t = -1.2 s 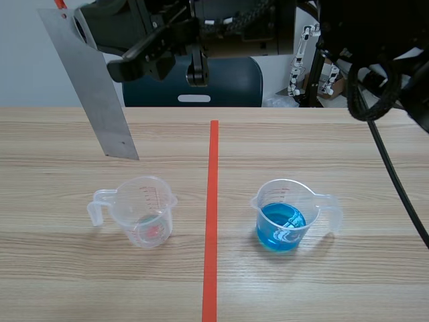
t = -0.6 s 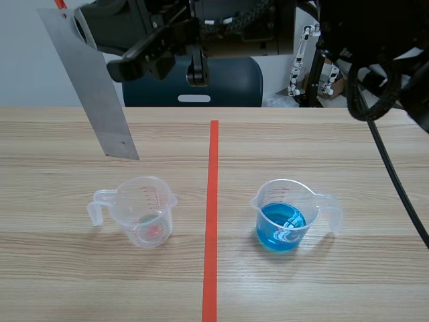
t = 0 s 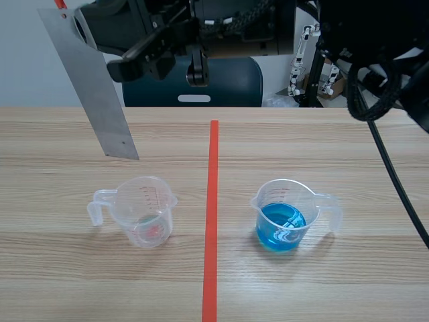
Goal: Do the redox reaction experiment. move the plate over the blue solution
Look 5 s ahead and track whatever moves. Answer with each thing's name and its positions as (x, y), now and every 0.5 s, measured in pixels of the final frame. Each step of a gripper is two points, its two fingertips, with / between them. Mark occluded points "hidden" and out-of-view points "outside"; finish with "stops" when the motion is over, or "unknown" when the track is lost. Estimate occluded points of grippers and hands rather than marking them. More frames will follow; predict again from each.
metal plate with red loop: (92, 82) (123, 93) (206, 110) (256, 109) (297, 99) (332, 94) (340, 103) (320, 112) (307, 125) (305, 129) (305, 129)
robot's left gripper: outside outside outside outside outside/(8, 266) (71, 225)/(71, 225) (113, 181)/(113, 181) (147, 167)/(147, 167) (187, 160)/(187, 160) (203, 169)/(203, 169) (220, 179)/(220, 179)
robot's right gripper: (85, 21)/(85, 21) (126, 35)/(127, 35) (217, 65)/(217, 65) (274, 64)/(275, 64) (321, 40)/(321, 40) (364, 62)/(364, 62) (371, 55)/(371, 55) (351, 67)/(351, 67) (335, 88)/(335, 88) stops

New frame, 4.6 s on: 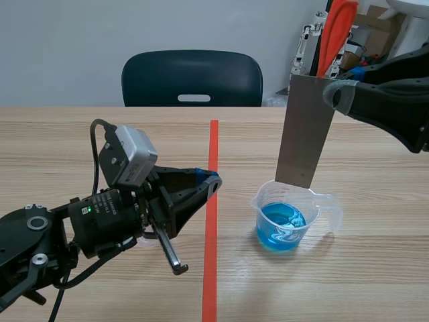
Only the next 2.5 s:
robot's left gripper: (210, 173)/(210, 173) (226, 179)/(226, 179) stops

